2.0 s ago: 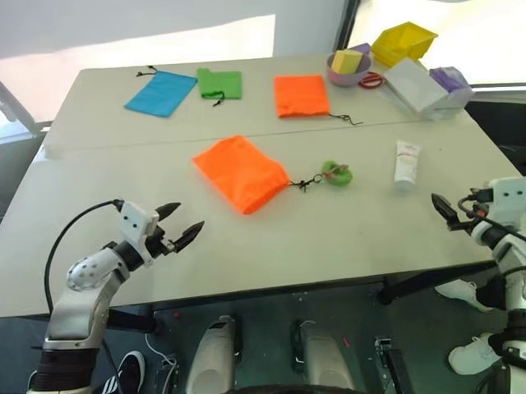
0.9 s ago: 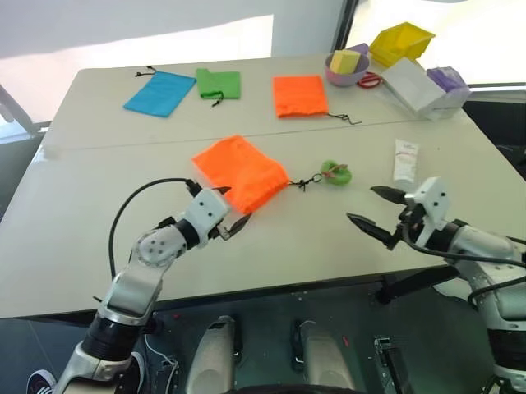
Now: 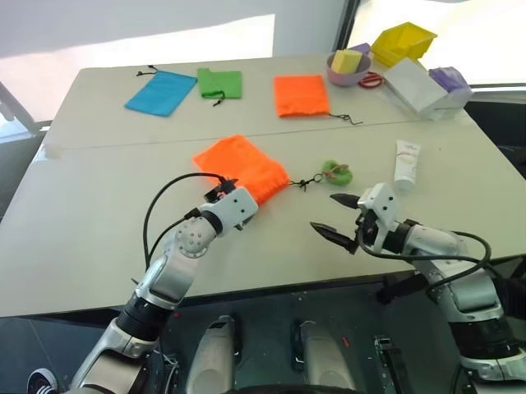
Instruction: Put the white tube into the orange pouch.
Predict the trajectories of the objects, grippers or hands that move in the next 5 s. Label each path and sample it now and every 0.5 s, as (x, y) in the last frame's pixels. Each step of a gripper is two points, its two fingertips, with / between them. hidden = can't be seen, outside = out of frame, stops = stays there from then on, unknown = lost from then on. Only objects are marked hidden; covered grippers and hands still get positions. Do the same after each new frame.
orange drawstring pouch: (241, 174) (240, 170) (237, 168) (238, 171) (238, 172) (238, 172) (238, 172) (233, 171) (229, 173) (228, 175) (222, 180)
white tube: (406, 165) (406, 165) (406, 165) (406, 165) (406, 165) (405, 163) (320, 218) (291, 222) (278, 211) (263, 216) (247, 205)
green plush charm: (336, 173) (334, 173) (328, 174) (324, 175) (321, 175) (321, 175) (321, 175) (316, 171) (313, 171) (310, 170) (307, 170)
left gripper: (239, 179)/(255, 206) (241, 189)/(249, 199) (242, 193)/(245, 196) (247, 196)/(249, 199) (247, 198)/(249, 201) (246, 199)/(248, 202) (247, 198)/(250, 201) (247, 198)/(250, 201) (247, 202)/(249, 205) (243, 205)/(246, 209) (241, 212)/(243, 215)
right gripper: (330, 196)/(310, 222) (329, 195)/(308, 222) (336, 185)/(316, 211) (395, 162)/(376, 175) (413, 164)/(390, 175) (412, 170)/(390, 175) (343, 227)/(331, 247) (313, 229)/(301, 250) (294, 218)/(283, 238) (278, 222)/(267, 240) (261, 210)/(250, 228)

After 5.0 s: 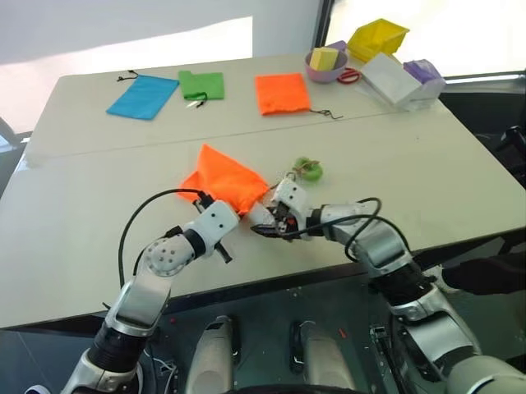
orange drawstring pouch: (222, 180) (219, 179) (211, 181) (208, 184) (206, 186) (211, 187) (211, 190) (211, 190) (213, 193) (215, 197) (216, 199)
green plush charm: (307, 170) (307, 170) (299, 169) (296, 170) (295, 170) (298, 170) (296, 170) (296, 170) (299, 178) (316, 217) (313, 211)
left gripper: (241, 212)/(243, 215) (231, 203)/(235, 208) (234, 209)/(237, 213) (233, 212)/(235, 216) (233, 214)/(235, 218) (234, 217)/(238, 220) (235, 220)/(238, 223) (236, 221)/(239, 224) (229, 226)/(232, 230) (211, 230)/(214, 237) (219, 219)/(226, 240)
right gripper: (261, 210)/(250, 228) (259, 204)/(249, 218) (236, 201)/(229, 213) (231, 202)/(225, 214) (229, 204)/(224, 216) (244, 215)/(235, 236) (293, 173)/(279, 192) (298, 170)/(286, 184) (301, 179)/(295, 185) (321, 220)/(315, 227) (316, 213)/(311, 219)

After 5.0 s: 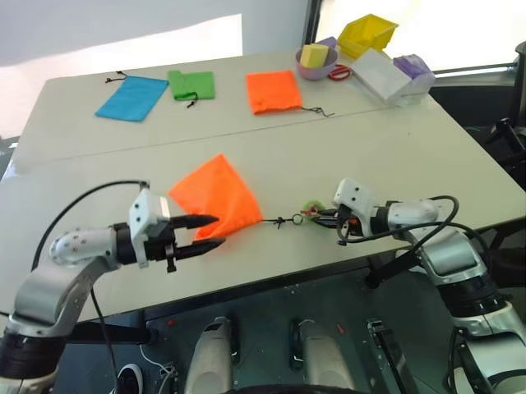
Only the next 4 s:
green plush charm: (313, 211) (311, 190) (303, 181) (302, 179) (303, 178) (311, 176) (320, 174) (319, 183) (320, 189)
left gripper: (219, 219)/(226, 240) (281, 184)/(286, 202) (295, 194)/(298, 213) (294, 200)/(296, 207) (293, 204)/(294, 207) (280, 210)/(281, 213) (267, 216)/(268, 220) (252, 222)/(254, 229) (259, 209)/(261, 232)
right gripper: (316, 213)/(311, 219) (316, 191)/(311, 199) (309, 181)/(302, 190) (308, 180)/(301, 188) (310, 178)/(303, 186) (317, 176)/(311, 183) (325, 173)/(320, 180) (325, 182)/(320, 188) (325, 188)/(320, 195)

